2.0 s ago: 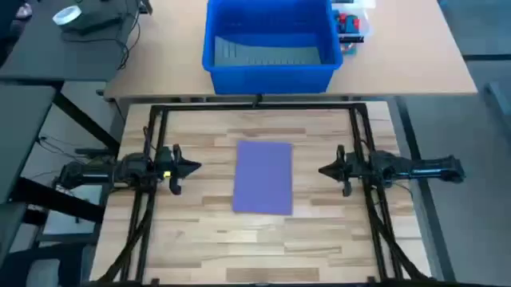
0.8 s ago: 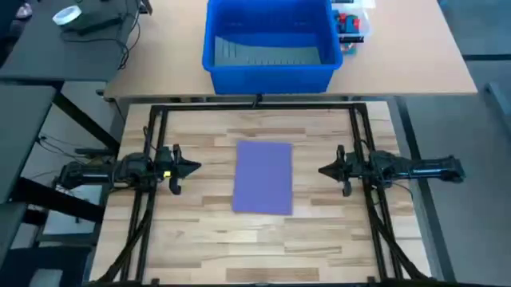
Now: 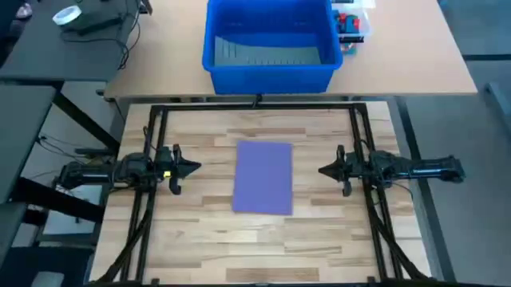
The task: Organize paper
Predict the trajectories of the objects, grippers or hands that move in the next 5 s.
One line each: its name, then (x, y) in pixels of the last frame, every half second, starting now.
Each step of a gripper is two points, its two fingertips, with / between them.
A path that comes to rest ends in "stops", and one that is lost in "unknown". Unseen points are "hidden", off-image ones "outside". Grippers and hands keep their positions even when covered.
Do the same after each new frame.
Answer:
left gripper: (201, 164)/(201, 166) (201, 164)/(201, 166) (201, 164)/(201, 166) (201, 164)/(201, 166) (199, 155)/(199, 156) (206, 129)/(206, 130) (240, 125)/(240, 128) (254, 143)/(252, 144) (257, 154)/(255, 156) (256, 157)/(253, 158) (253, 158)/(250, 159)
right gripper: (319, 169)/(319, 171) (319, 169)/(319, 171) (319, 169)/(319, 171) (319, 169)/(319, 171) (319, 166)/(319, 169) (329, 135)/(328, 138) (314, 126)/(314, 128) (300, 141)/(300, 143) (296, 153)/(297, 156) stops

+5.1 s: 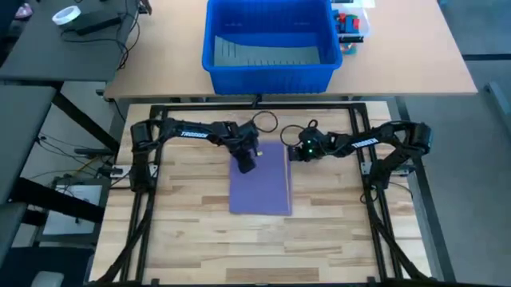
purple paper sheet: (259, 177) (258, 177) (257, 176) (249, 175) (234, 174) (219, 174) (210, 165) (201, 154) (192, 146) stops
yellow paper sheet: (261, 176) (260, 176) (260, 176) (260, 175) (261, 175) (269, 172) (270, 171) (270, 171) stops
purple paper sheet: (263, 178) (263, 178) (263, 178) (265, 178) (266, 178) (274, 175) stops
left gripper: (252, 158)/(250, 159) (252, 158)/(250, 158) (252, 157)/(249, 158) (244, 157)/(242, 158) (232, 158)/(229, 158) (224, 157)/(222, 158) (216, 151)/(214, 152) (207, 142)/(204, 143) (201, 134)/(198, 136) (227, 144)/(224, 145) (252, 158)/(250, 160)

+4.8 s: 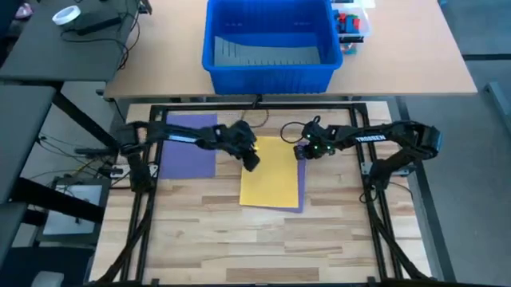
yellow paper sheet: (269, 171) (260, 173) (236, 178) (236, 178) (232, 178) (226, 189) (221, 199) (218, 208) (205, 220) (195, 225) (186, 227)
purple paper sheet: (275, 175) (273, 175) (248, 181) (248, 181) (256, 181) (280, 175) (286, 173) stops
left gripper: (253, 155)/(251, 157) (251, 162)/(248, 163) (237, 163)/(235, 164) (240, 165)/(237, 166) (237, 168)/(235, 169) (232, 178)/(230, 180) (226, 199)/(224, 200) (218, 221)/(217, 223) (208, 239)/(206, 240) (212, 232)/(210, 233) (211, 229)/(210, 231)
right gripper: (303, 151)/(304, 154) (303, 151)/(304, 154) (300, 151)/(301, 153) (279, 162)/(280, 164) (281, 164)/(283, 166) (299, 159)/(300, 161) (303, 157)/(304, 158) stops

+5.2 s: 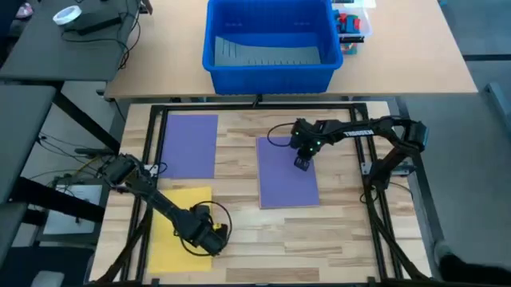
purple paper sheet: (287, 171) (287, 171) (287, 171) (283, 171) (275, 170) (272, 170) (269, 170) (262, 171) (255, 172) (243, 169) (244, 169)
yellow paper sheet: hidden hidden hidden hidden (277, 170) (277, 170) (279, 169) (290, 167) (300, 165) stops
plastic bag with purple zipper: hidden hidden hidden (456, 22) (435, 45) (431, 49) stops
plastic bag with yellow trim: hidden hidden hidden hidden hidden hidden (428, 5) (417, 8) (407, 12) stops
left gripper: (208, 231)/(206, 233) (209, 226)/(208, 228) (246, 179)/(245, 180) (264, 156)/(262, 158) (255, 160)/(253, 161) (252, 160)/(250, 162) (252, 161)/(249, 162) (254, 163)/(251, 164) (255, 165)/(253, 167) (234, 155)/(232, 155) (252, 160)/(249, 161)

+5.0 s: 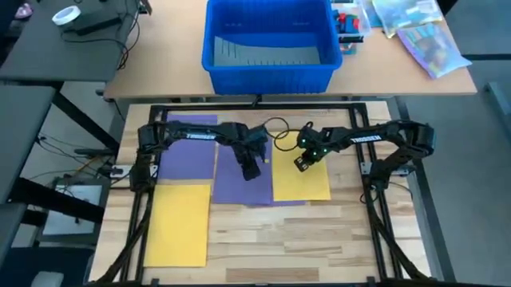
purple paper sheet: (244, 169) (231, 157) (225, 153) (225, 153) (227, 153) (243, 153) (250, 152) (248, 153) (238, 149) (232, 146) (232, 146)
yellow paper sheet: (300, 166) (300, 166) (299, 167) (292, 172) (296, 171) (318, 162) (328, 158) stops
purple paper sheet: (275, 171) (255, 164) (249, 162) (250, 163) (256, 163) (278, 158) (287, 155) (287, 156) (292, 157) stops
left gripper: (252, 160)/(249, 161) (237, 156)/(235, 157) (244, 151)/(241, 152) (240, 150)/(238, 151) (238, 152)/(236, 153) (239, 151)/(237, 152) (248, 154)/(245, 154) (248, 156)/(246, 157) (246, 152)/(243, 153) (252, 150)/(249, 150) (257, 149)/(255, 150)
right gripper: (305, 157)/(307, 159) (305, 157)/(307, 159) (299, 157)/(300, 159) (272, 160)/(273, 162) (272, 165)/(274, 166) (292, 158)/(294, 159) (297, 154)/(298, 156) (294, 156)/(296, 157) (300, 156)/(302, 158) stops

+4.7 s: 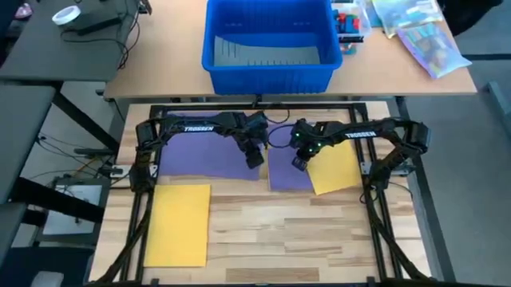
purple paper sheet: (232, 146) (232, 146) (232, 146) (232, 146) (232, 146) (230, 145) (228, 143) (227, 143) (226, 142) (223, 142) (219, 141)
purple paper sheet: (295, 156) (295, 156) (295, 156) (295, 156) (295, 157) (289, 156) (285, 155) (286, 155) (294, 157) (299, 158) (299, 157)
blue paper sheet: hidden hidden hidden hidden hidden (296, 156) (297, 156) (298, 156) (306, 157) (312, 158) (313, 157)
left gripper: (255, 150)/(253, 151) (259, 149)/(256, 150) (259, 149)/(257, 150) (267, 148)/(264, 149) (267, 156)/(265, 156) (262, 157)/(259, 158) (259, 155)/(256, 156) (258, 154)/(255, 155) (252, 153)/(250, 153) stops
right gripper: (302, 155)/(303, 156) (304, 155)/(306, 157) (314, 145)/(315, 147) (323, 135)/(324, 136) (321, 140)/(322, 141) (316, 145)/(317, 146) (307, 147)/(308, 149) (301, 154)/(302, 156) (307, 160)/(309, 162) (312, 161)/(314, 162) (313, 160)/(314, 161)

